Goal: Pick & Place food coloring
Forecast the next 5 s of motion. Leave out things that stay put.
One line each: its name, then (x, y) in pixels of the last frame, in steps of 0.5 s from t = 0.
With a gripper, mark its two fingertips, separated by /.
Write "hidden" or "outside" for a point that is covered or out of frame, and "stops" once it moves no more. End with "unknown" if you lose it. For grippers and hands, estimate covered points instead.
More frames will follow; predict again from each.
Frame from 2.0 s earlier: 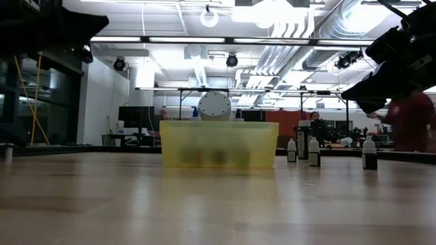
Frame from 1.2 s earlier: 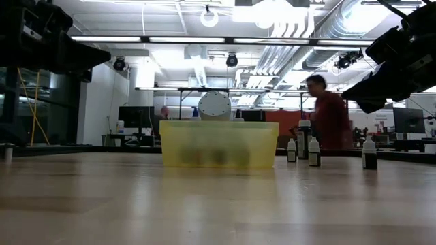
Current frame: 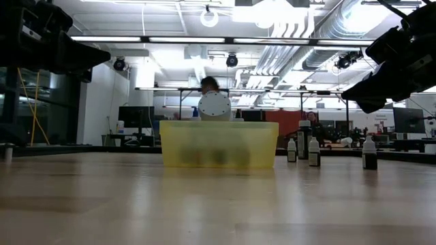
tall dark food coloring bottle: (305, 138) (305, 138) (305, 138) (305, 138) (305, 138) (305, 138) (305, 138) (305, 138) (305, 138) (305, 137) (302, 128)
robot's right gripper: (344, 96)/(344, 96) (339, 88)/(339, 88) (331, 62)/(331, 62) (313, 68)/(313, 68) (301, 83)/(308, 85) (297, 100)/(310, 102) (298, 115)/(311, 116) (298, 123)/(312, 123) (298, 134)/(313, 134) (302, 127)/(315, 127) (303, 127)/(312, 127)

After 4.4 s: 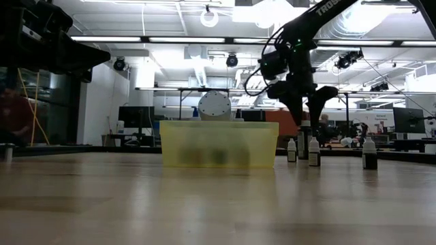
tall dark food coloring bottle: (305, 138) (302, 130) (300, 122) (297, 114) (270, 76) (238, 69) (223, 87) (221, 114) (222, 131) (222, 136) (221, 136)
robot's right gripper: (300, 127)/(314, 127) (303, 127)/(312, 127) (304, 127)/(311, 127) (296, 100)/(302, 102) (271, 63)/(276, 67) (241, 56)/(244, 60) (226, 74)/(228, 78) (224, 106)/(225, 107) (226, 119)/(225, 119) (226, 123)/(225, 123) (226, 123)/(224, 123)

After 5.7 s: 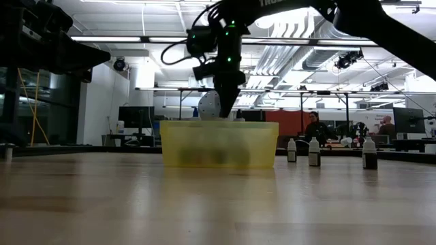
robot's right gripper: (225, 118)/(224, 116) (225, 86)/(225, 86) (248, 53)/(247, 59) (292, 43)/(283, 51) (384, 29)/(364, 42) outside outside outside outside outside outside

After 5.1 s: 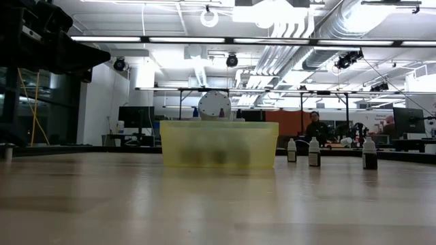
tall red food coloring bottle: hidden hidden hidden hidden hidden hidden (234, 4) (222, 61) (233, 110) (238, 128) (239, 137)
robot's right gripper: outside outside outside outside outside outside outside (217, 47)/(219, 51) (234, 91)/(237, 92) (236, 119)/(240, 120) (236, 122)/(240, 122)

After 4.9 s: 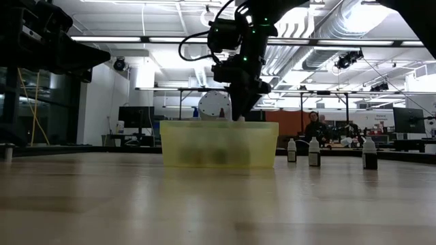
robot's right gripper: (236, 122)/(240, 122) (236, 121)/(241, 122) (235, 101)/(243, 103) (265, 76)/(268, 80) (307, 104)/(301, 108) (309, 139)/(304, 139) (296, 141)/(294, 140) (290, 150)/(290, 150) stops

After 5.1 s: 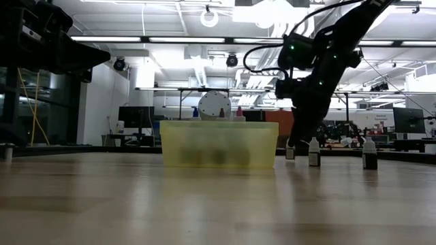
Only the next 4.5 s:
small white-capped food coloring bottle: (290, 148) (288, 126) (276, 105) (260, 103) (240, 114) (231, 133) (229, 142) (228, 148) stops
robot's right gripper: (288, 146)/(289, 147) (286, 123)/(287, 124) (268, 83)/(268, 85) (261, 99)/(260, 100) (239, 108)/(239, 109) (228, 129)/(227, 129) (226, 138)/(226, 139) (225, 145)/(225, 146) stops

